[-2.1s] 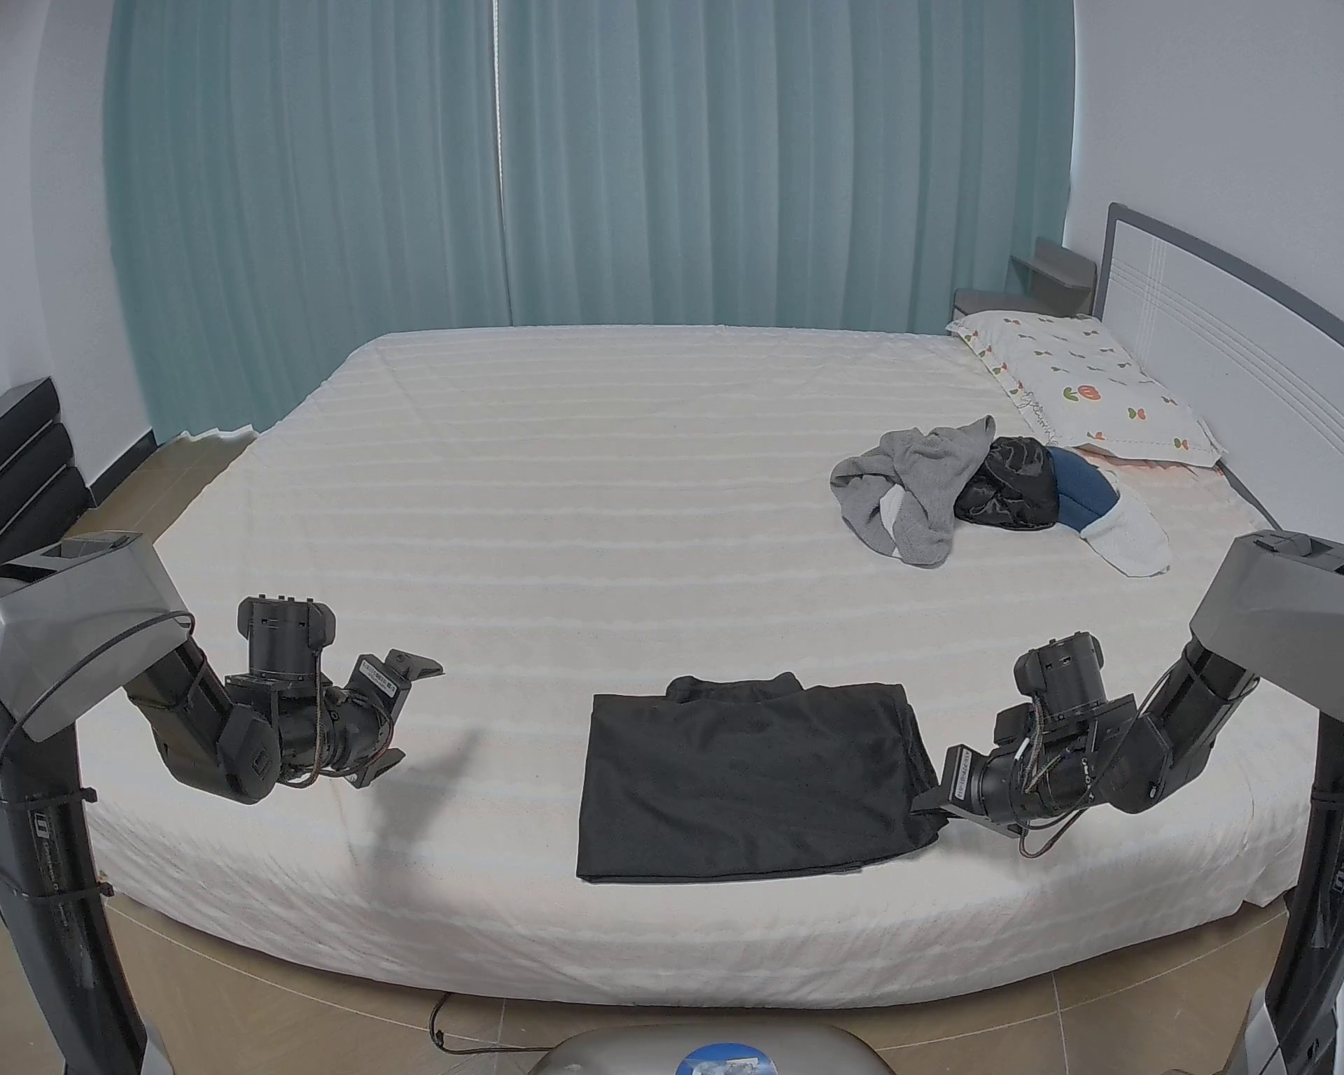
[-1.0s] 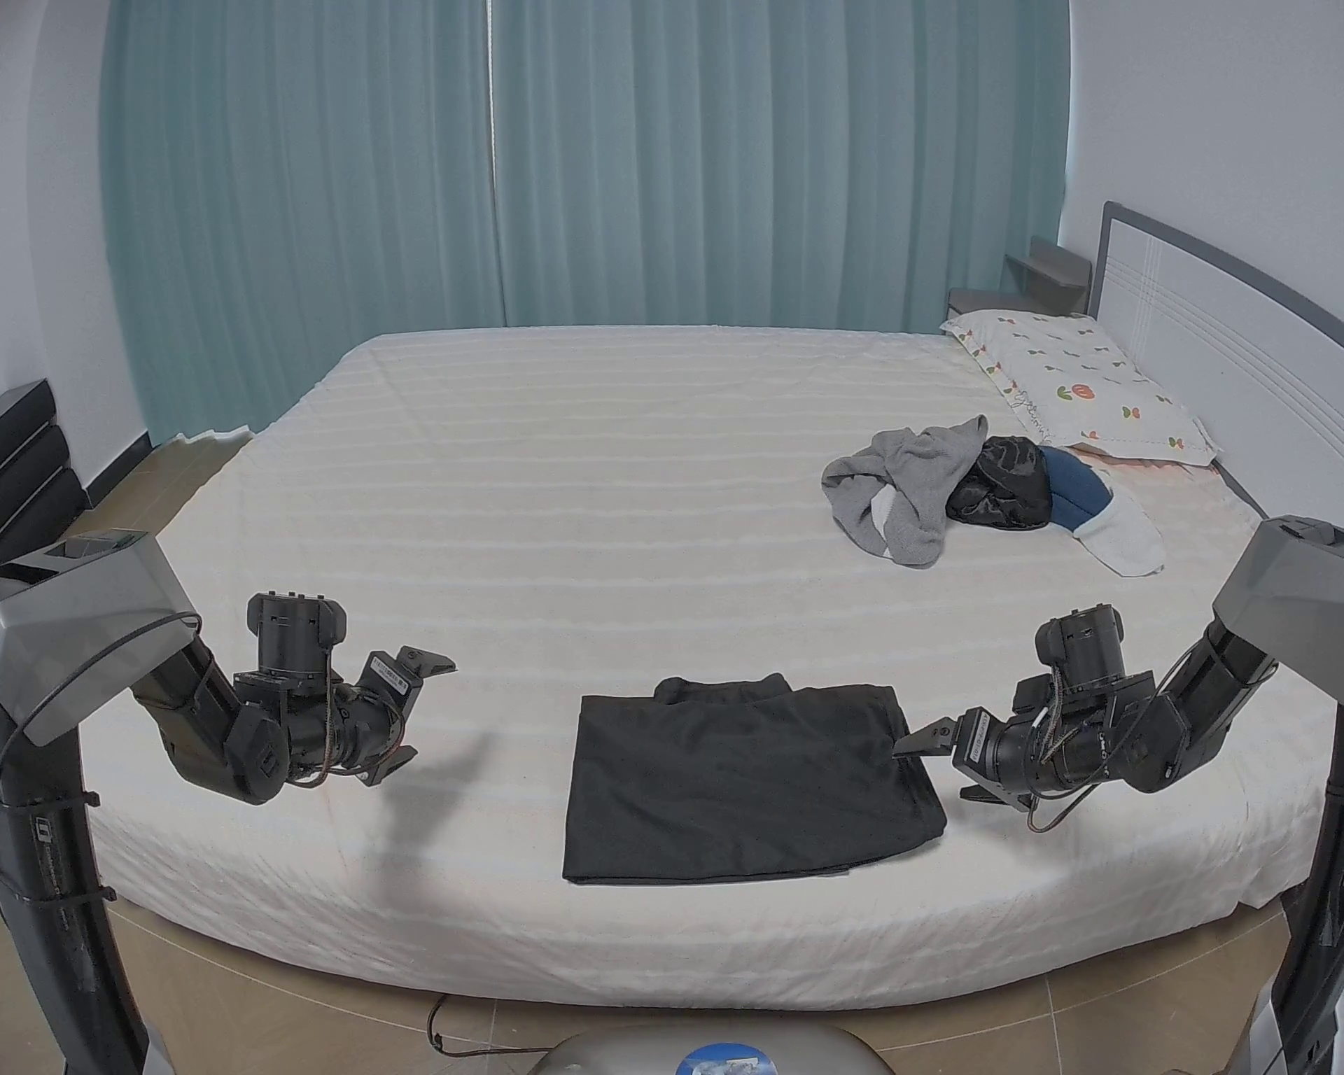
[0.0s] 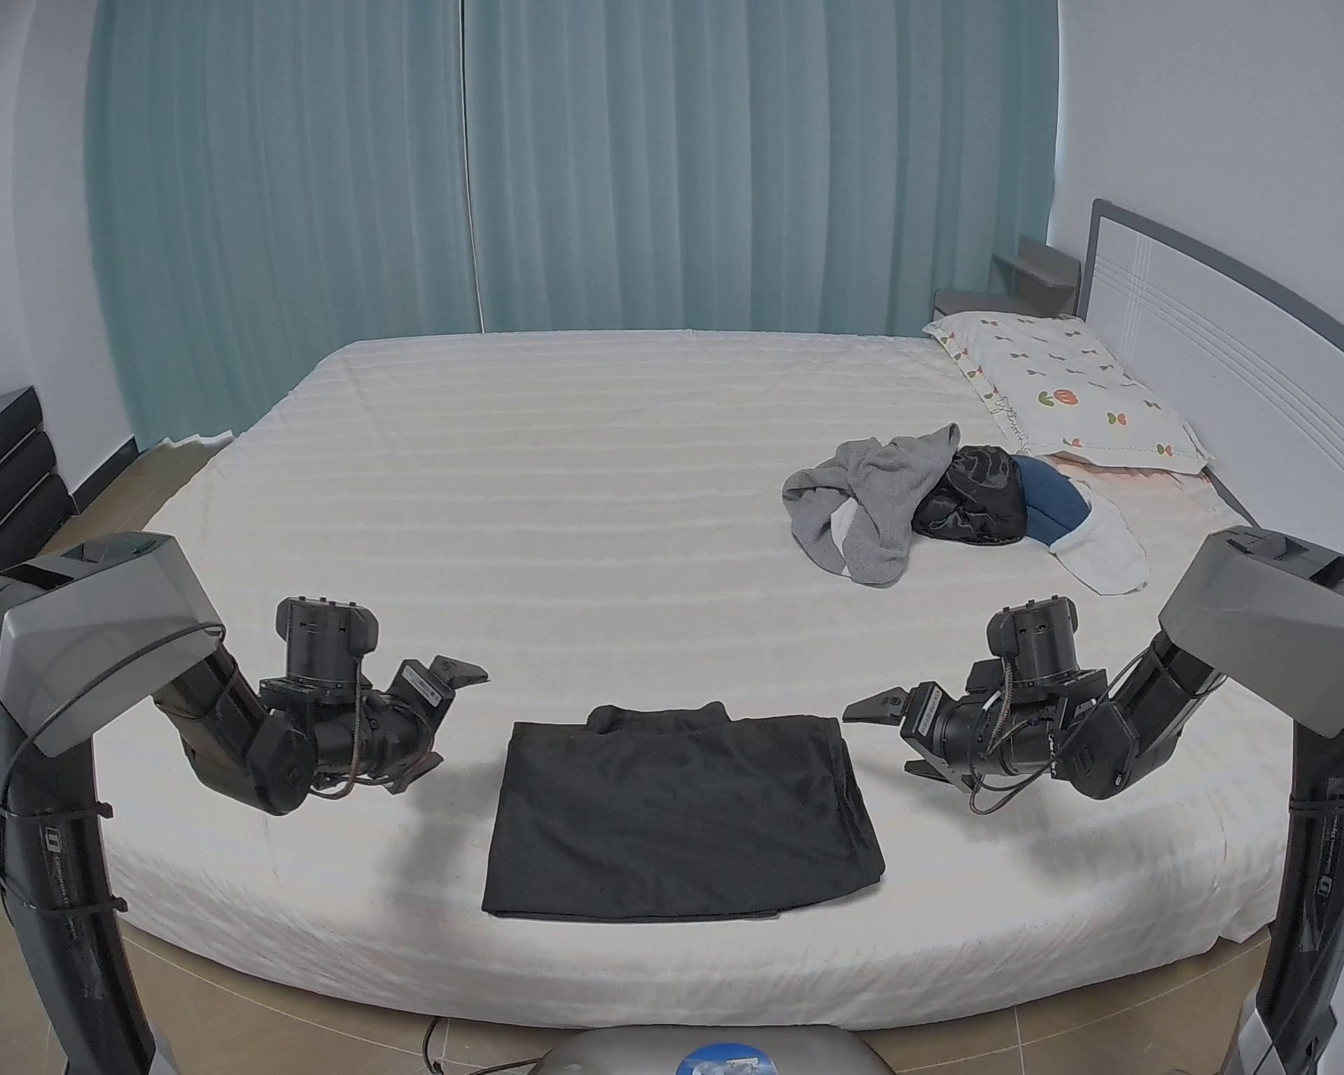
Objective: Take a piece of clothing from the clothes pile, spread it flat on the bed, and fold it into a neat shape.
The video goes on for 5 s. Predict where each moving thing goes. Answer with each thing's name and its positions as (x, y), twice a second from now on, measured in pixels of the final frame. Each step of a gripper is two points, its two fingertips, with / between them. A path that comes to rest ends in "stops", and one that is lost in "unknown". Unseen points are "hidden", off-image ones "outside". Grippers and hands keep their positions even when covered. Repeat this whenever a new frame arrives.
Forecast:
robot's left gripper: (445, 756)/(493, 681) (477, 764)/(545, 710) (525, 739)/(532, 734) (521, 730)/(526, 726) (513, 743)/(518, 739) (484, 766)/(545, 713) (461, 769)/(515, 702) (450, 760)/(500, 690) stops
robot's right gripper: (845, 702)/(904, 752) (805, 703)/(867, 752) (790, 691)/(853, 739) (795, 707)/(820, 723) (831, 705)/(834, 708) (801, 688)/(864, 732) (836, 789)/(906, 832) (839, 841)/(897, 867) (877, 867)/(881, 868) (839, 812)/(916, 841) (808, 684)/(870, 736)

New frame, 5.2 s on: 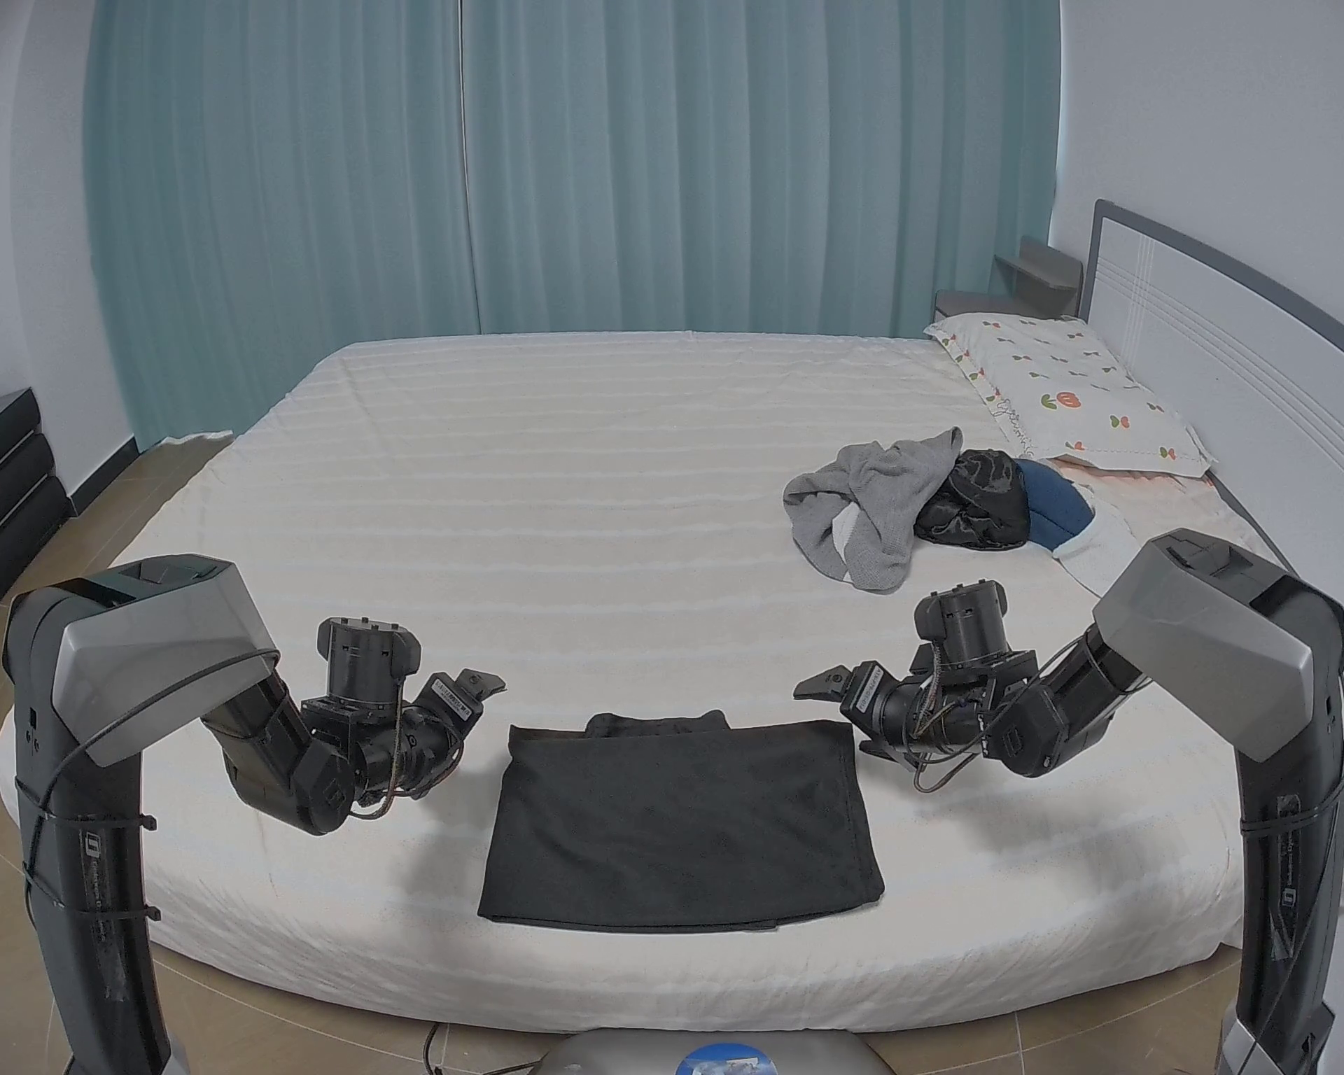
black folded shirt: (680, 827) (680, 827) (682, 823) (682, 814) (681, 805) (680, 796) stops
robot's left gripper: (450, 757)/(500, 686) (450, 757)/(500, 686) (451, 757)/(502, 687) (451, 759)/(502, 689) (452, 759)/(503, 689) (464, 772)/(528, 716) (488, 787)/(557, 741) (498, 787)/(567, 745) (523, 767)/(528, 765) stops
robot's right gripper: (801, 681)/(863, 734) (825, 708)/(829, 711) (838, 704)/(842, 707) (833, 678)/(888, 729) (885, 655)/(926, 725) (905, 667)/(938, 738) (900, 678)/(935, 746) stops

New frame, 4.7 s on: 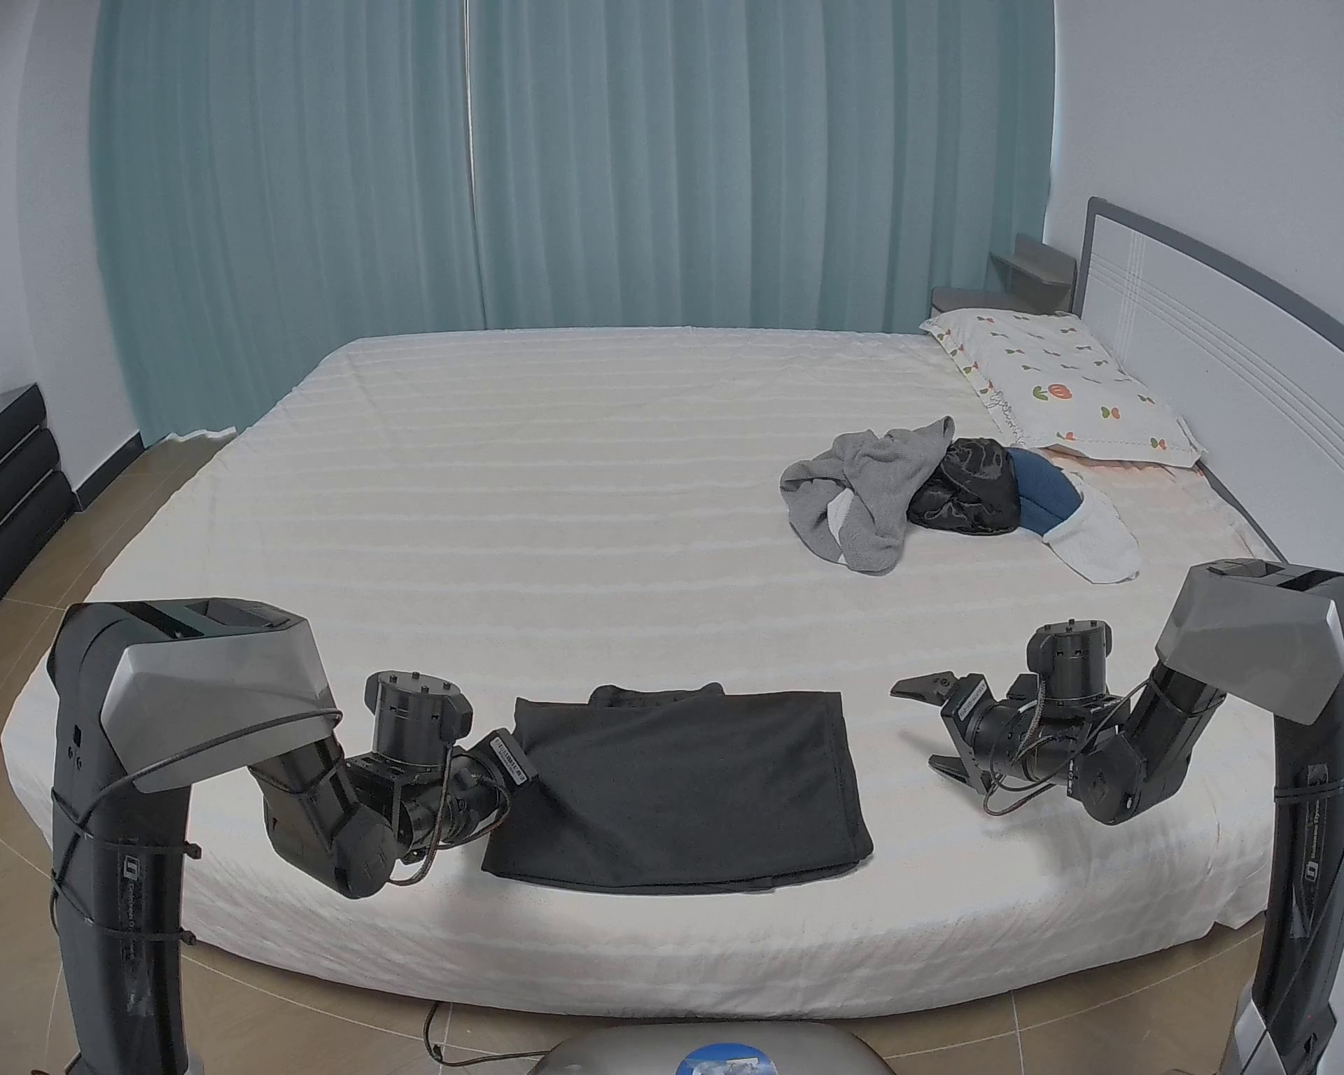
robot's left gripper: (519, 767)/(523, 764) (515, 767)/(519, 764) (512, 766)/(516, 763) (511, 766)/(515, 763) (512, 766)/(516, 762) (519, 769)/(523, 765) (493, 793)/(557, 736) (419, 775)/(473, 708) (290, 684)/(349, 612) (130, 668)/(194, 609) outside/(29, 738)
robot's right gripper: (899, 681)/(934, 749) (898, 681)/(934, 749) (897, 684)/(933, 752) (898, 684)/(933, 752) (897, 684)/(933, 752) (896, 685)/(932, 752) (895, 688)/(932, 755) (873, 711)/(921, 766) (953, 640)/(1012, 685) (1150, 633)/(1204, 649) (1285, 831)/(1335, 773)

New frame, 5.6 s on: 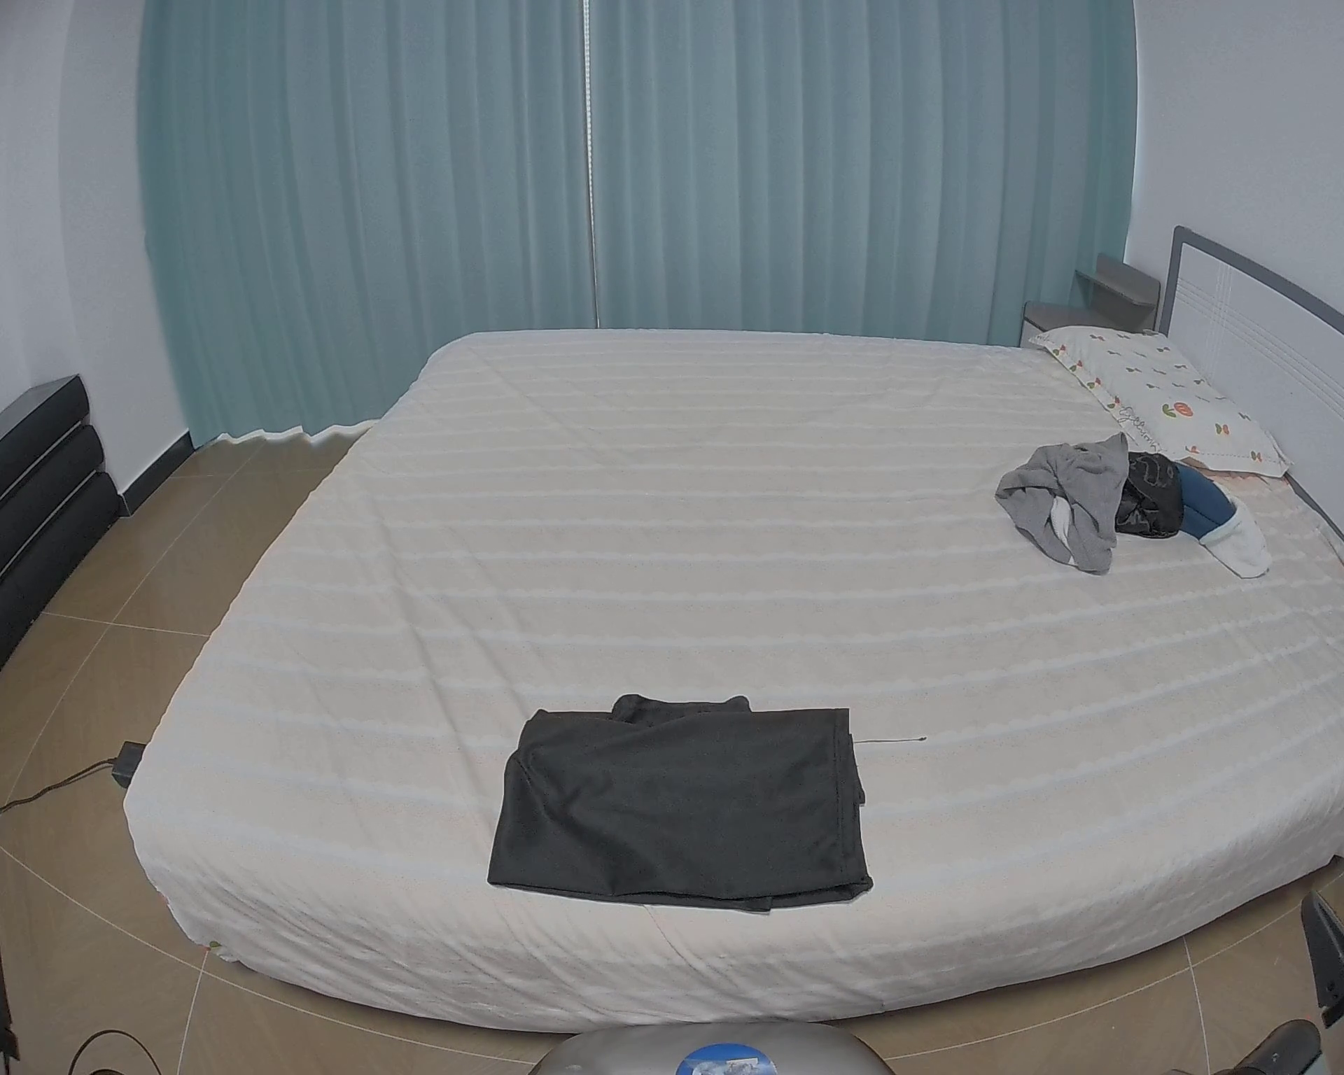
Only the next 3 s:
robot's left gripper: outside outside (28, 874)/(118, 913) (35, 879)/(122, 916) (56, 881)/(154, 942) (31, 881)/(118, 913) (61, 895)/(152, 940)
robot's right gripper: (1320, 876)/outside (1315, 846)/outside (1258, 907)/(1332, 853) (1242, 922)/(1316, 867) (1259, 907)/(1331, 856) stops

